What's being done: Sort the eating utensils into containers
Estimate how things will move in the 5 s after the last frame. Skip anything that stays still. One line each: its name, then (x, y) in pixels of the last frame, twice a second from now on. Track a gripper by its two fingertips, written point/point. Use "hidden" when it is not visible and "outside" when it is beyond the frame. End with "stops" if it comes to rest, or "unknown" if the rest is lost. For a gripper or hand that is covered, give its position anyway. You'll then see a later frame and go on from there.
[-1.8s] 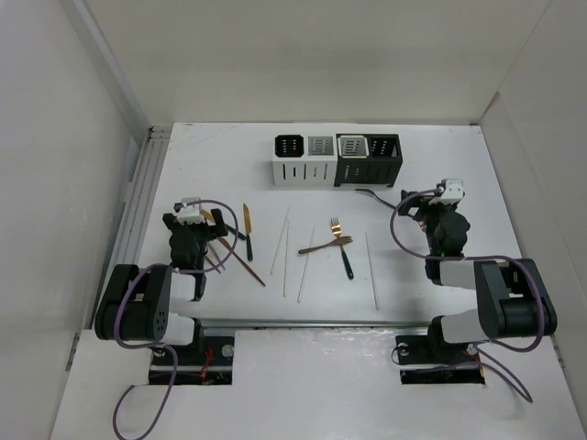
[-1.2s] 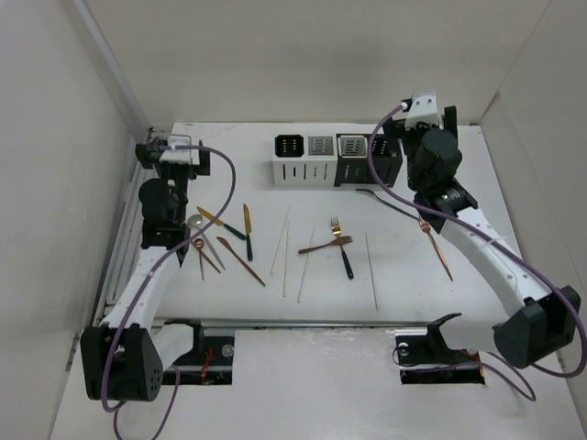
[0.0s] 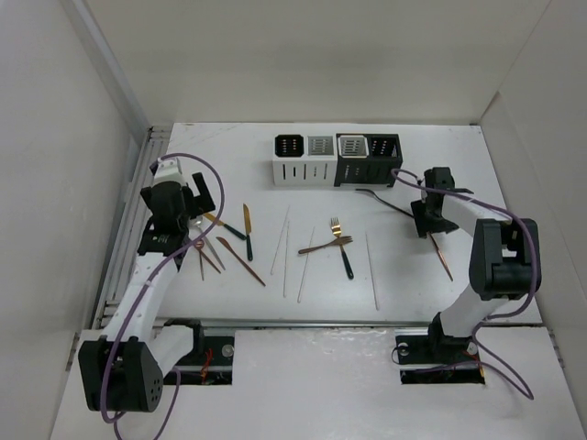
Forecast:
copper fork: (436, 247) (436, 247) (437, 244) (443, 171) (411, 124) (380, 130) (375, 135) (371, 138) stops
large copper spoon: (199, 248) (199, 248) (199, 248) (199, 248) (199, 248) (199, 248) (199, 248) (199, 248) (196, 249) (191, 233) (188, 216)
robot's left gripper: (169, 202)/(204, 192) (161, 203)/(196, 193) (159, 200)/(194, 190) (158, 197)/(193, 187) (165, 207)/(195, 193) (173, 228)/(202, 216) (179, 229)/(201, 225) (177, 247)/(191, 239) (189, 247)/(194, 243) (186, 232)/(188, 231) (174, 158)/(177, 157)
robot's right gripper: (426, 236)/(445, 232) (429, 232)/(437, 230) (430, 236)/(430, 236) (465, 180)/(465, 180) (390, 100)/(390, 100) (378, 129)/(378, 129) (370, 137)/(399, 130) (378, 120)/(411, 112) (394, 126)/(429, 121) (403, 120)/(441, 116) (401, 115)/(439, 110)

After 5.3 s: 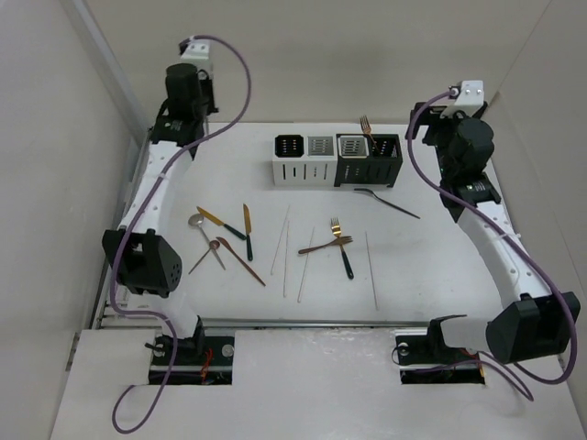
large copper spoon: hidden (301, 115) (297, 133) stops
black fork: (386, 203) (386, 203) (386, 203) (386, 203) (384, 205) (378, 213) (389, 172) (407, 96) (393, 111) hidden (392, 132)
robot's left gripper: (206, 92)/(208, 92) (300, 107)/(302, 108) (287, 122)/(296, 124) (263, 106)/(283, 106) (242, 99)/(263, 97) (247, 112)/(267, 110) (262, 146)/(280, 145) (274, 141)/(278, 141) (269, 144)/(285, 144) (226, 137)/(247, 138) (194, 245)/(211, 253)
robot's right gripper: (414, 110)/(452, 109) (427, 146)/(458, 145) (417, 199)/(441, 191) (386, 220)/(402, 205) (385, 209)/(389, 206) (380, 219)/(380, 219) (384, 165)/(384, 165) (397, 102)/(397, 102) (382, 119)/(385, 119) (377, 115)/(407, 113) (360, 189)/(389, 190)

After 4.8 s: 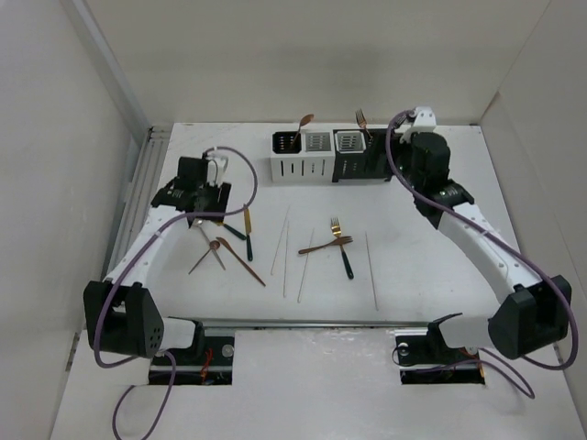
small copper spoon: (205, 256) (205, 256) (199, 246) hidden hidden hidden hidden hidden hidden hidden hidden
silver chopstick: (371, 270) (371, 270) (371, 270) (371, 270) (371, 270) (371, 270) (371, 270) (371, 270) (369, 270) (365, 225) hidden
robot's left gripper: (199, 208)/(219, 214) (191, 256)/(203, 266) (196, 247)/(198, 249) (205, 215)/(207, 215) (269, 127)/(271, 128) (300, 113)/(302, 114) (287, 130)/(300, 134) (249, 114)/(276, 118) (204, 157)/(233, 155) (200, 182)/(226, 180) (249, 225)/(269, 234)
robot's right gripper: (367, 150)/(398, 150) (352, 198)/(382, 198) (358, 190)/(390, 187) (357, 188)/(389, 185) (360, 173)/(390, 173) (362, 175)/(392, 174) (379, 169)/(410, 171) (364, 253)/(389, 255) (368, 264)/(368, 264) (370, 242)/(370, 242) (370, 87)/(370, 87)

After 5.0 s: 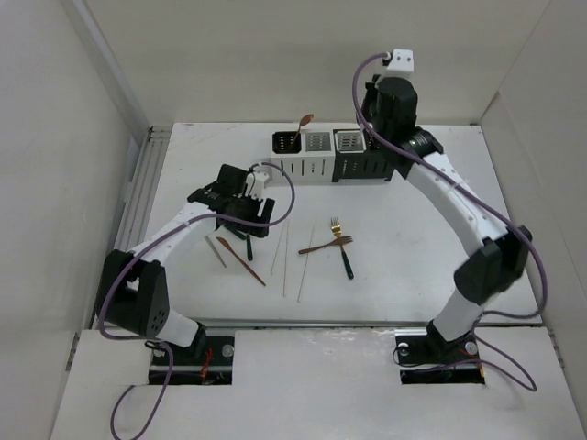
silver spoon: (206, 238) (206, 238) (206, 238) (206, 238) (201, 238) (203, 153) (272, 104) (293, 113) (295, 128) stops
robot's left gripper: (247, 224)/(267, 232) (250, 223)/(269, 230) (222, 221)/(243, 226) (190, 236)/(208, 233) (198, 235)/(201, 234) (189, 167)/(191, 167) (284, 78)/(287, 78) (288, 120)/(292, 121) (254, 110)/(274, 111) (181, 150)/(203, 147) (137, 158)/(159, 149)
robot's right gripper: (370, 95)/(370, 95) (361, 115)/(361, 115) (351, 122)/(360, 122) (337, 124)/(358, 124) (352, 120)/(374, 121) (359, 115)/(381, 117) (358, 148)/(378, 150) (360, 159)/(382, 160) (332, 220)/(352, 213) (334, 260)/(349, 257) (344, 256)/(345, 256)

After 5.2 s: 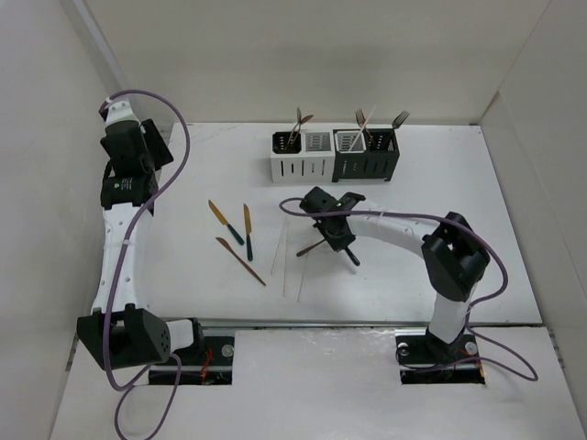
gold fork with green handle: (340, 239) hidden (390, 89) (388, 102) hidden hidden hidden (389, 134) stops
brown wooden fork: (321, 242) (313, 241) (311, 240) (311, 240) (311, 240) (311, 240) (310, 233) (309, 201) (320, 157) (321, 157) (320, 162)
robot's left gripper: (136, 156)/(158, 148) (155, 148)/(177, 143) (265, 181)/(280, 196) (289, 185)/(301, 201) (294, 199)/(306, 214) (304, 228)/(315, 247) (304, 232)/(308, 239) (305, 225)/(307, 226) (312, 149)/(314, 151) (318, 161)/(319, 163) (317, 168)/(318, 170)
robot's right gripper: (345, 245)/(347, 244) (365, 217)/(366, 216) (396, 86)/(397, 86) (387, 114)/(388, 114) (375, 136)/(381, 136) (374, 122)/(395, 123) (379, 123)/(402, 123) (381, 130)/(408, 127) (347, 152)/(369, 147) (319, 154)/(333, 155) (309, 154)/(310, 154)

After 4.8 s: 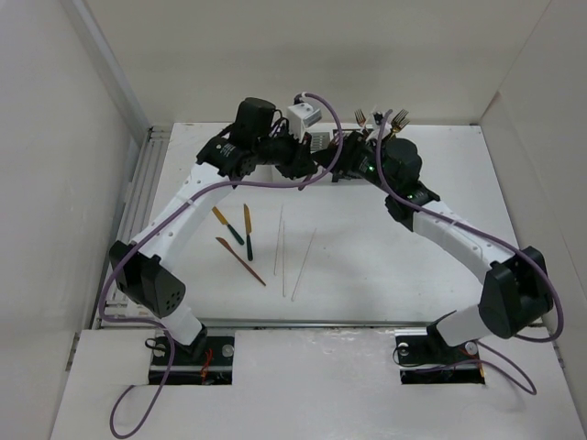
brown wooden fork: (320, 162) hidden hidden hidden hidden hidden (384, 133) (384, 133) (384, 133) (384, 133) hidden
gold knife with green handle: (226, 223) (226, 223) (226, 223) (226, 223) (226, 223) (230, 220) (228, 196) (248, 147) (320, 99) (321, 127) (323, 135)
robot's left gripper: (316, 168)/(318, 170) (293, 160)/(315, 175) (211, 184)/(245, 190) (207, 226)/(234, 225) (221, 223)/(246, 220) (227, 227)/(245, 224) (228, 220)/(231, 220) (250, 115)/(253, 116) (317, 109)/(320, 110) (317, 127)/(324, 130) (305, 116)/(323, 122)
robot's right gripper: (311, 155)/(317, 156) (325, 139)/(325, 139) (387, 111)/(387, 111) (386, 125)/(386, 125) (385, 125)/(388, 126) (378, 122)/(401, 124) (393, 99)/(419, 103) (382, 109)/(409, 111) (381, 126)/(407, 128) (385, 126)/(412, 127) (380, 128)/(410, 127)

